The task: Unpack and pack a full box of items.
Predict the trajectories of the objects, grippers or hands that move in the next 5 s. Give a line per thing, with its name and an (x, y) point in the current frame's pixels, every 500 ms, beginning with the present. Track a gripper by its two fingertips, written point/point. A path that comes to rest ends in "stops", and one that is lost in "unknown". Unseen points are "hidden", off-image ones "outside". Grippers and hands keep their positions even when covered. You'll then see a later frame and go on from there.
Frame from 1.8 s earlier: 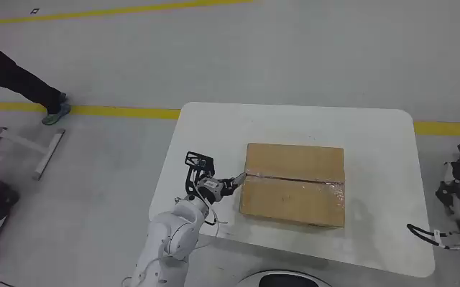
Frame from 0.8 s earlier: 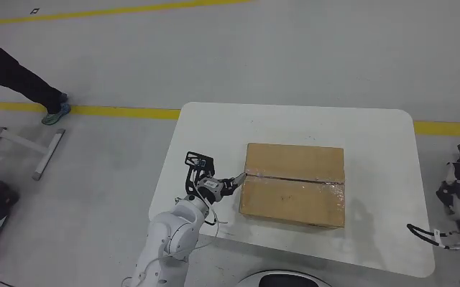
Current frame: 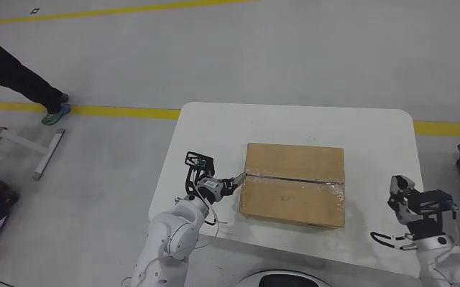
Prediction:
brown cardboard box: (293, 185) (293, 185) (283, 184) (275, 184) stops
left gripper: (245, 173)/(208, 159) (245, 173)/(208, 159) (245, 173)/(208, 159) (246, 173)/(209, 158) (256, 173)/(219, 156) (279, 182)/(246, 162) (301, 193)/(272, 171) (316, 198)/(291, 170) (320, 195)/(300, 168) (316, 189)/(300, 169) (289, 178)/(274, 162)
right gripper: (393, 177)/(399, 176) (369, 185)/(374, 184) (344, 186)/(349, 186) (329, 186)/(333, 186) (359, 182)/(364, 182) (387, 183)/(392, 183) (404, 183)/(410, 183) (408, 182)/(414, 182) (408, 183)/(414, 183) (406, 184)/(411, 184) (393, 182)/(398, 182)

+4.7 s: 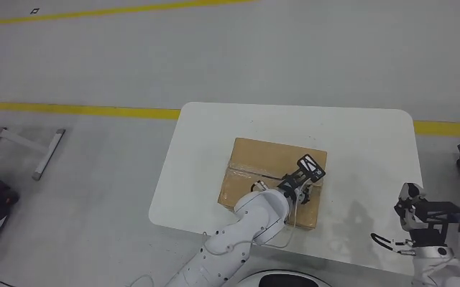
left gripper: (314, 187)/(299, 169) (273, 172)/(258, 158) (231, 157)/(216, 146) (201, 146)/(183, 139) (179, 139)/(156, 135) (163, 134)/(134, 132) (190, 148)/(152, 137) (262, 178)/(235, 153) (277, 183)/(260, 154) (279, 180)/(268, 155) (287, 180)/(279, 159)
right gripper: (405, 184)/(410, 184) (385, 181)/(390, 180) (365, 178)/(370, 177) (348, 177)/(353, 176) (333, 178)/(337, 177) (319, 179)/(323, 178) (322, 177)/(326, 177) (361, 172)/(366, 172) (378, 177)/(384, 176) (378, 177)/(383, 176) (386, 178)/(391, 177)

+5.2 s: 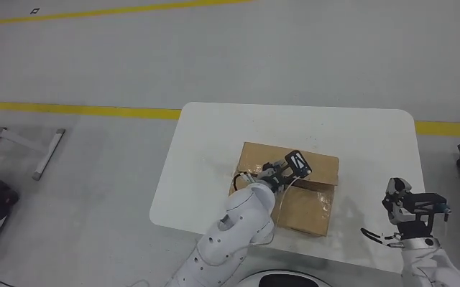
brown cardboard box: (284, 189) (290, 185) (294, 182) (294, 180) (294, 179) (294, 179) (294, 179) (294, 179) (295, 181) (294, 177) (293, 174)
left gripper: (291, 180)/(284, 161) (299, 153)/(284, 126) (307, 132)/(286, 99) (311, 130)/(291, 97) (306, 144)/(285, 112) (296, 168)/(273, 137) (285, 192)/(261, 163) (283, 197)/(259, 168) (284, 197)/(259, 167) (285, 189)/(257, 159) (287, 191)/(262, 160)
right gripper: (391, 179)/(396, 178) (397, 180)/(402, 179) (401, 181)/(407, 180) (400, 181)/(406, 181) (387, 185)/(393, 184) (367, 191)/(372, 189) (347, 198)/(351, 194) (329, 202)/(336, 195) (327, 205)/(331, 201) (335, 200)/(339, 197) (340, 203)/(344, 201)

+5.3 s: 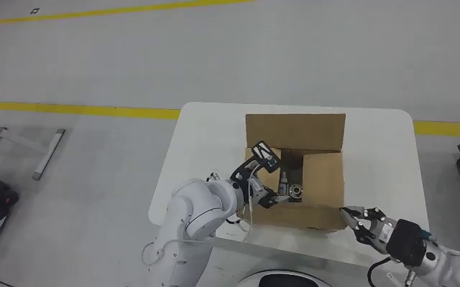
brown cardboard box: (293, 174) (294, 176) (294, 179) (294, 185) (293, 191) (293, 191) (293, 191) (292, 190) (286, 187) (287, 185) (309, 192)
small white spray bottle: (283, 191) (283, 191) (283, 191) (283, 191) (283, 191) (283, 191) (283, 191) (282, 190) (278, 187) (279, 185) (298, 191)
metal ring part: (296, 192) (296, 192) (296, 192) (296, 192) (296, 192) (296, 192) (296, 192) (295, 191) (290, 189) (291, 187) (310, 193)
left gripper: (290, 197)/(267, 164) (293, 207)/(277, 173) (295, 224)/(282, 189) (280, 222)/(267, 187) (282, 212)/(267, 179) (283, 211)/(270, 178) (287, 201)/(276, 167) (287, 196)/(273, 162) (282, 188)/(268, 160) (278, 181)/(268, 159) (276, 172)/(274, 156)
right gripper: (340, 209)/(344, 207) (342, 217)/(345, 210) (359, 199)/(385, 176) (328, 224)/(333, 215) (322, 236)/(326, 235) (337, 218)/(341, 216) (381, 184)/(385, 183) (379, 187)/(383, 185) (375, 187)/(379, 186) (373, 187)/(377, 186) (376, 184)/(380, 182)

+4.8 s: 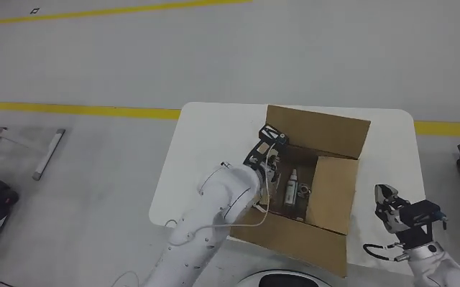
brown cardboard box: (302, 189) (321, 196) (319, 196) (312, 195) (305, 195) (292, 192) (282, 189) stops
clear plastic bottle: (273, 183) (293, 189) (293, 189) (289, 189) (285, 189) (272, 188) (260, 187) stops
small white spray bottle: (291, 189) (308, 194) (307, 194) (303, 194) (299, 194) (287, 192) (277, 190) stops
metal ring part: (304, 190) (320, 197) (320, 197) (315, 197) (311, 197) (299, 194) (289, 191) stops
left gripper: (277, 177)/(277, 157) (274, 164)/(271, 154) (262, 167)/(253, 165) (260, 169)/(246, 162) (257, 171)/(240, 158) (264, 176)/(243, 158) (262, 175)/(237, 157) (241, 167)/(216, 153) (232, 166)/(209, 153) (230, 164)/(207, 152) (214, 162)/(192, 150)
right gripper: (375, 186)/(379, 184) (377, 181)/(382, 179) (377, 180)/(381, 179) (369, 183)/(373, 182) (361, 187)/(365, 185) (346, 182)/(350, 180) (336, 176)/(340, 175) (343, 177)/(347, 176) (354, 174)/(359, 173) (323, 180)/(327, 179) (318, 182)/(321, 180)

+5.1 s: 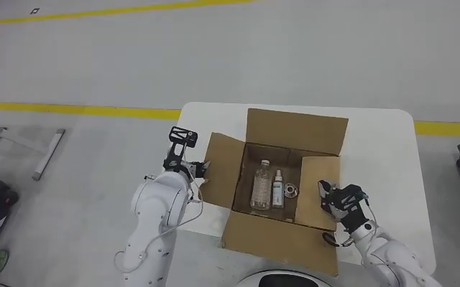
brown cardboard box: (283, 189) (284, 189) (285, 189) (285, 189) (285, 189) (285, 189) (286, 190) (290, 190) (293, 191) (296, 191) (299, 191)
clear plastic bottle: (262, 186) (263, 186) (264, 186) (264, 187) (264, 187) (264, 187) (264, 187) (267, 187) (270, 187) (272, 187) hidden
small white spray bottle: (278, 189) (279, 190) (281, 190) (281, 190) (281, 190) (281, 190) (281, 190) (283, 191) (286, 191) (288, 192) hidden
left gripper: (211, 161)/(188, 149) (245, 168)/(221, 151) (280, 175)/(254, 153) (302, 187)/(282, 170) (322, 199)/(308, 191) (324, 192)/(311, 190) (322, 189)/(311, 189) (332, 195)/(320, 193) (358, 207)/(341, 201) (380, 222)/(362, 213) (389, 232)/(373, 223)
right gripper: (318, 182)/(322, 180) (349, 175)/(354, 174) (380, 169)/(385, 168) (386, 175)/(392, 174) (387, 183)/(392, 182) (369, 190)/(374, 189) (352, 194)/(356, 193) (352, 195)/(357, 195) (384, 188)/(394, 189) (406, 186)/(420, 189) (406, 188)/(419, 192)

